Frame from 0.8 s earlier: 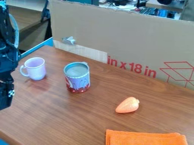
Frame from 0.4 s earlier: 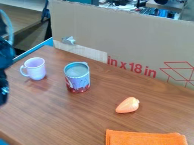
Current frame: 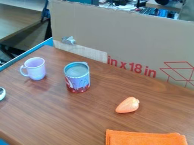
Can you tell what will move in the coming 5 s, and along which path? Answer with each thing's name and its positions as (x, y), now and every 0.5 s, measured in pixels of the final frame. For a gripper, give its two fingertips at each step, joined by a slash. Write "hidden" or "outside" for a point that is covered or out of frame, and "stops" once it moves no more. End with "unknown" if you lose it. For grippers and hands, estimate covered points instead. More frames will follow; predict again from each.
round white and silver object: (0, 94) (0, 94) (0, 94) (0, 94) (0, 94) (0, 93) (0, 91) (20, 93) (35, 109) (45, 126) (55, 144)
black robot gripper: outside outside outside outside (0, 97)/(1, 90) (0, 95)/(0, 90) (0, 92)/(1, 88) (19, 94)/(23, 90) (34, 110)/(38, 106) (44, 127)/(48, 125) (55, 144)/(59, 143)

